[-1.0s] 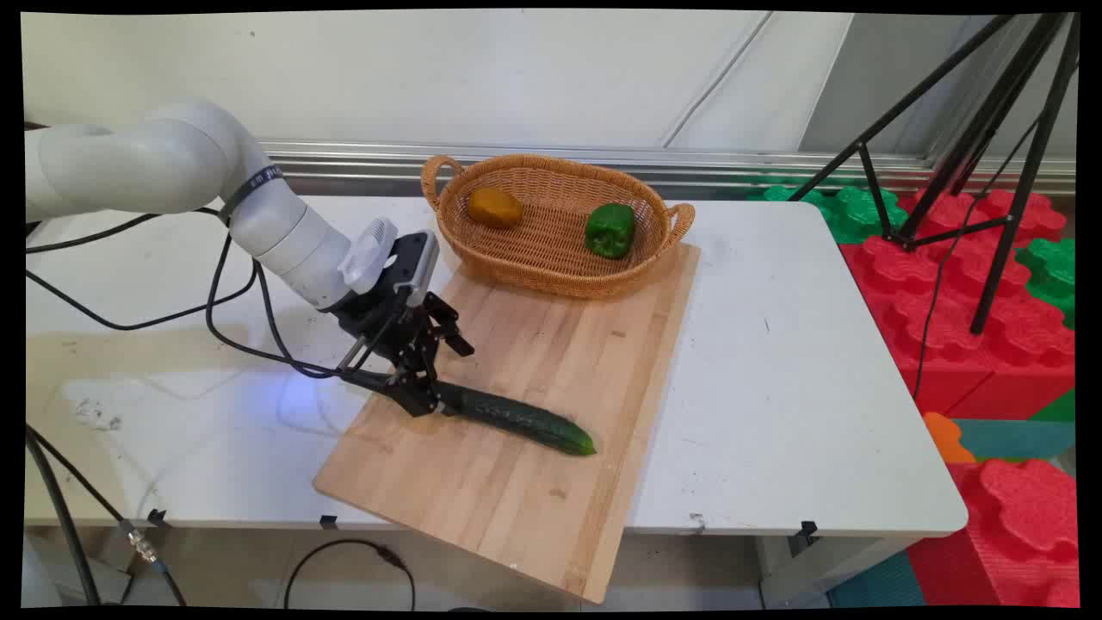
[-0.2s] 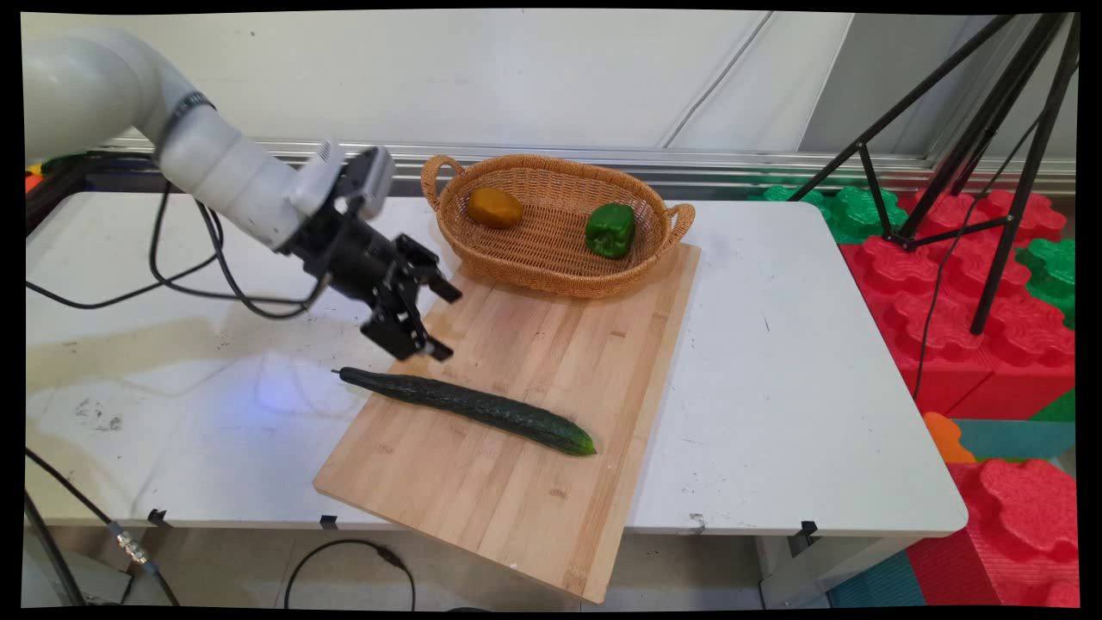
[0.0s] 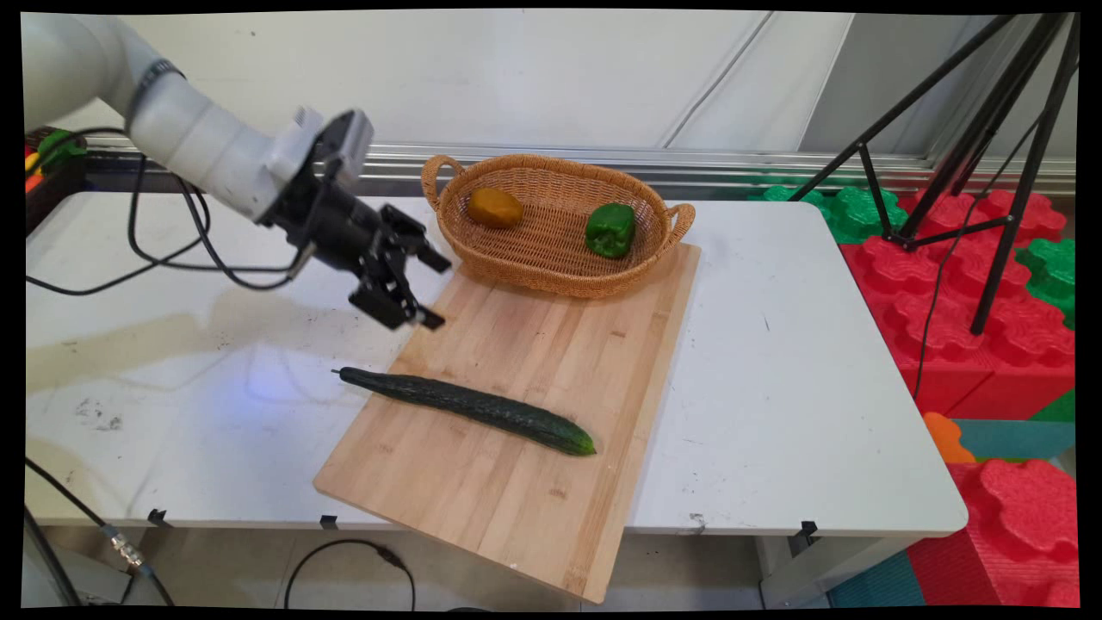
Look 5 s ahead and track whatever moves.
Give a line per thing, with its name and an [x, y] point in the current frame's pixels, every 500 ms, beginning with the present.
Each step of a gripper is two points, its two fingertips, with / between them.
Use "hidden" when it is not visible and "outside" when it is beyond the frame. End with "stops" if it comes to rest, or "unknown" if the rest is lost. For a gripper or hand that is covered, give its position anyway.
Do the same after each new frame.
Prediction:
brown potato: [494, 208] [494, 208] [494, 208] [494, 208] [494, 208] [495, 208] [496, 208] [498, 208] [499, 202] [497, 186] [478, 202]
black robot gripper: [448, 267]/[441, 322] [438, 201]/[437, 257] [443, 158]/[448, 215] [462, 142]/[470, 198] [480, 149]/[488, 203] [493, 163]/[500, 210] [506, 178]/[510, 218] [519, 194]/[519, 225] [521, 189]/[521, 220] [518, 174]/[520, 206] [499, 189]/[501, 222]

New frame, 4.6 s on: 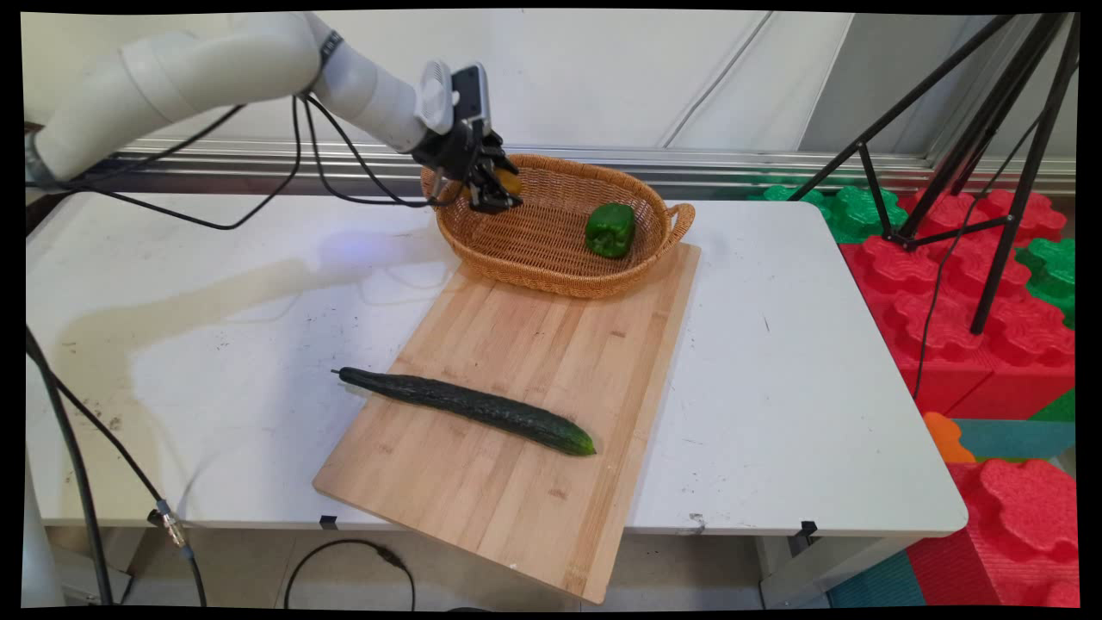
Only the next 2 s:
brown potato: [496, 183] [474, 207] [452, 231] [435, 260] [443, 309]
black robot gripper: [517, 171]/[520, 203] [495, 193]/[496, 227] [474, 216]/[472, 250] [458, 244]/[455, 278] [468, 294]/[464, 327]

